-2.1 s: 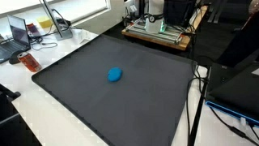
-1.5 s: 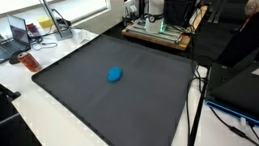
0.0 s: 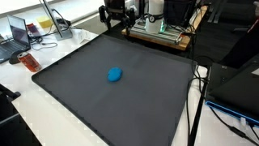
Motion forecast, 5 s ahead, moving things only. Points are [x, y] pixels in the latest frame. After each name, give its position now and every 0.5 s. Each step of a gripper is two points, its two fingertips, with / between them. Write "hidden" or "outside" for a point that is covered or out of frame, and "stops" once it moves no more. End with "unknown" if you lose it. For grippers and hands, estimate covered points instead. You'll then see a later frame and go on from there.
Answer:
blue dough lump: [115, 75] [115, 75] [115, 75] [115, 75] [115, 75] [115, 75] [115, 75] [114, 74] [113, 71] [111, 50] [114, 22]
gripper: [110, 32]/[127, 35] [109, 52]/[123, 57] [109, 63]/[122, 69] [109, 63]/[122, 69] [108, 69]/[120, 75] [106, 73]/[118, 78] [109, 75]/[118, 79] [112, 75]/[115, 76] [111, 72]/[112, 72] [109, 49]/[109, 49] [111, 9]/[112, 9]

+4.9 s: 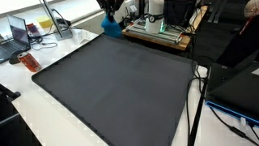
blue dough lump: [111, 27] [121, 8] [127, 47] [128, 74] stops
gripper: [109, 21]/[110, 22] outside outside outside [104, 0]/[122, 2] [103, 32]/[118, 33] [94, 46]/[105, 47] [95, 56]/[104, 55] [99, 62]/[107, 60] [102, 66]/[111, 63] [103, 66]/[112, 62]

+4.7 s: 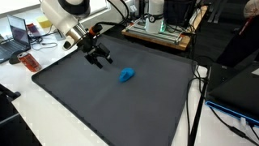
gripper: [102, 67]/[112, 63] [104, 64]/[114, 59] [106, 60]/[117, 56] [109, 57]/[121, 55] [112, 55]/[126, 54] [116, 55]/[130, 55] [121, 56]/[134, 57] [123, 56]/[135, 59] [124, 55]/[136, 61] [126, 54]/[137, 62] [135, 56]/[146, 66]

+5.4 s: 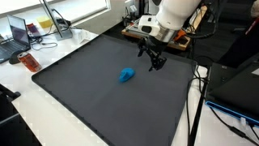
gripper: [140, 57]/[150, 70] [139, 56]/[147, 72] [138, 57]/[146, 74] [135, 57]/[143, 75] [131, 59]/[139, 77] [126, 64]/[137, 81] [122, 66]/[133, 82] [118, 66]/[130, 80] [110, 65]/[122, 78] [104, 67]/[118, 79] [106, 67]/[121, 78]

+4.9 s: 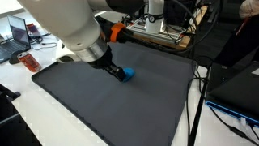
gripper: [105, 68]/[120, 79] [107, 65]/[123, 75] [109, 62]/[124, 71] [117, 61]/[128, 69] [123, 59]/[131, 66] [122, 61]/[130, 68] [122, 65]/[127, 73] [123, 67]/[124, 76] [126, 67]/[126, 78] [125, 68]/[125, 79] [124, 70]/[125, 80]

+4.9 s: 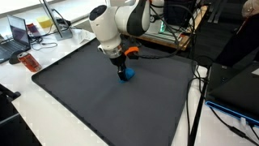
blue dough lump: [127, 75] [127, 75] [127, 75] [124, 73] [116, 62] [106, 48] [101, 37] [101, 28] [102, 14] [102, 11] [107, 38]
gripper: [125, 69]/[125, 80] [124, 72]/[125, 78] [125, 75]/[125, 76] [123, 73]/[123, 74] [118, 59]/[118, 60] [105, 43]/[106, 43] [98, 33]/[98, 33] [100, 23]/[101, 23] [104, 1]/[104, 1] outside outside

